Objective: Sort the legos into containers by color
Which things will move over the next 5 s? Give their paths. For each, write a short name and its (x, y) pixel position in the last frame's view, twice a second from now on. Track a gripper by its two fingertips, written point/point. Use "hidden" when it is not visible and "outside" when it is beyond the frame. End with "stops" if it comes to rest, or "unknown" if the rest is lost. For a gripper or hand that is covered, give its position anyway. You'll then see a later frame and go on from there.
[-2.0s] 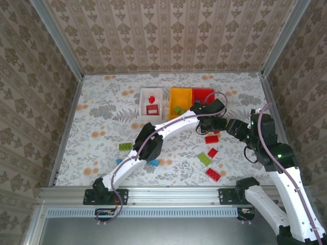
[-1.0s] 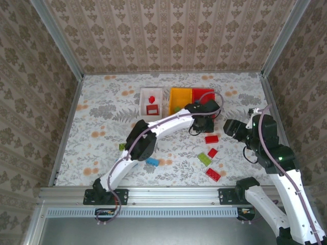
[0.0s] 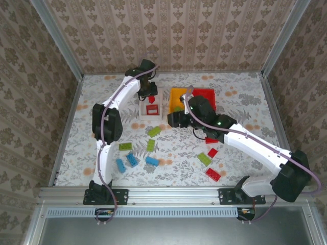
green lego brick: (204, 159) (204, 159) (204, 159) (204, 159) (204, 159) (200, 152) (190, 132) (181, 111) (178, 103) stops
robot's left gripper: (148, 95)/(153, 94) (149, 99)/(157, 96) (146, 99)/(155, 96) (153, 133)/(163, 136) (156, 140)/(165, 144) (158, 140)/(167, 144) (156, 135)/(166, 138) (157, 110)/(168, 110) (159, 106)/(170, 106) (148, 118)/(159, 118) (183, 130)/(192, 135)
robot's right gripper: (169, 117)/(181, 114) (165, 114)/(178, 111) (172, 115)/(184, 112) (195, 151)/(207, 150) (199, 162)/(212, 160) (200, 162)/(210, 160) (191, 147)/(197, 146) (178, 106)/(183, 106) (174, 98)/(182, 100) (177, 95)/(187, 97) (207, 125)/(219, 128)

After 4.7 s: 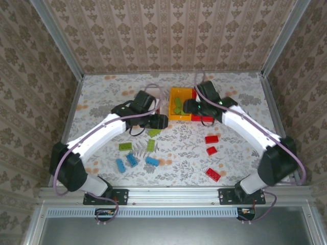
red lego brick: (212, 139) hidden hidden hidden hidden hidden hidden hidden hidden hidden (149, 104)
robot's left gripper: (155, 123)/(166, 124) (195, 132)/(203, 140) (210, 130)/(217, 140) (210, 132)/(217, 142) (209, 133)/(215, 144) (207, 136)/(210, 140) (189, 117)/(193, 120) (152, 96)/(157, 97) (148, 98)/(154, 99) (147, 97)/(157, 98) (129, 116)/(142, 116)
robot's right gripper: (186, 107)/(195, 108) (217, 129)/(232, 133) (228, 133)/(244, 137) (228, 134)/(245, 138) (228, 134)/(245, 138) (228, 134)/(244, 138) (214, 129)/(228, 131) (178, 121)/(189, 121) (171, 113)/(182, 113) (171, 116)/(182, 115) (159, 166)/(166, 155)

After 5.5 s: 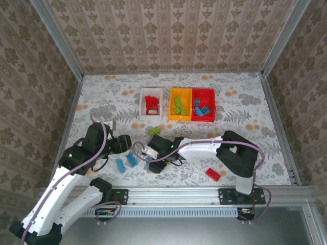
blue lego brick: (152, 161) (154, 154) (184, 125) (202, 107) (202, 105) stops
green lego brick: (154, 131) (154, 131) (154, 131) (154, 131) (154, 131) (154, 131) hidden hidden hidden (183, 105) (184, 104)
robot's left gripper: (116, 141)/(129, 140) (121, 141)/(132, 139) (158, 112)/(169, 113) (170, 106)/(181, 107) (151, 116)/(163, 117) (144, 130)/(155, 135) (148, 130)/(157, 135) (155, 131)/(158, 133) (179, 98)/(183, 98) (179, 102)/(187, 101) (174, 96)/(182, 95)
robot's right gripper: (152, 168)/(157, 160) (154, 158)/(157, 155) (196, 111)/(201, 111) (199, 103)/(206, 104) (194, 99)/(204, 100) (178, 131)/(190, 128) (178, 132)/(190, 129) (181, 128)/(193, 126) (192, 110)/(203, 111) (191, 103)/(202, 105) (179, 118)/(191, 116)

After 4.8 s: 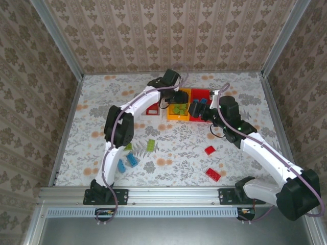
wide blue lego brick: (132, 160) (132, 160) (132, 160) (132, 160) hidden hidden (201, 106) stops
robot's left gripper: (178, 101)/(185, 101) (137, 106)/(146, 104) (104, 149)/(114, 145) (98, 159)/(109, 156) (107, 149)/(118, 146) (149, 118)/(159, 117) (177, 109)/(187, 112) (185, 122)/(194, 127) (202, 137)/(209, 146) (205, 147)/(212, 158) (207, 149)/(210, 153)
robot's right gripper: (189, 106)/(201, 107) (155, 156)/(164, 145) (135, 172)/(144, 160) (129, 164)/(135, 157) (138, 146)/(142, 142) (194, 100)/(200, 100) (198, 97)/(204, 98) (196, 94)/(205, 96) (223, 100)/(237, 106) (239, 111)/(255, 120) (239, 112)/(254, 120)

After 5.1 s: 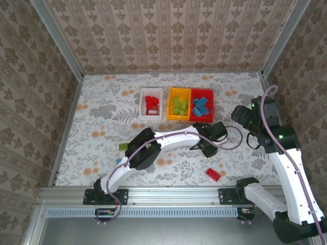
narrow blue lego brick: (121, 165) (121, 165) (121, 165) (121, 165) (121, 165) hidden hidden hidden hidden hidden (199, 93)
robot's left gripper: (208, 149)/(210, 153) (182, 122)/(186, 125) (152, 102)/(157, 102) (151, 100)/(159, 100) (143, 96)/(154, 96) (109, 126)/(120, 122) (88, 153)/(100, 147) (89, 156)/(101, 151) (123, 120)/(133, 117) (164, 105)/(174, 104) (169, 105)/(179, 105)
robot's right gripper: (238, 112)/(253, 120) (224, 111)/(238, 116) (168, 115)/(180, 113) (165, 110)/(176, 108) (166, 119)/(177, 115) (135, 171)/(142, 158) (117, 172)/(126, 161) (120, 166)/(124, 162) (150, 128)/(154, 126) (204, 86)/(208, 87) (197, 91)/(201, 93)

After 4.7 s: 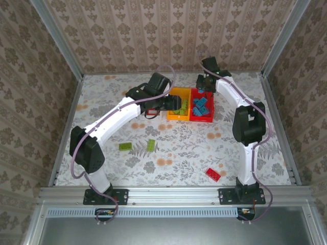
narrow blue lego brick: (201, 88) (197, 96) (196, 97) (196, 97) (196, 97) (196, 97) (196, 97) (196, 97) (196, 97) hidden hidden
long red lego brick: (213, 175) (213, 175) (213, 175) (213, 175) (213, 175) (213, 175) (215, 173) (198, 142) (173, 108) hidden hidden
robot's left gripper: (169, 105)/(178, 105) (170, 106)/(180, 106) (170, 108)/(179, 109) (186, 141)/(193, 150) (206, 157)/(205, 175) (215, 163)/(212, 179) (214, 169)/(211, 180) (212, 167)/(212, 173) (168, 110)/(173, 113) (150, 102)/(155, 103) (150, 98)/(159, 98)
robot's right gripper: (200, 86)/(204, 87) (196, 94)/(201, 95) (195, 95)/(202, 98) (207, 90)/(219, 94) (218, 110)/(232, 117) (219, 119)/(233, 127) (219, 121)/(232, 130) (219, 122)/(232, 131) (197, 116)/(211, 119) (179, 108)/(192, 110) (176, 105)/(188, 107)

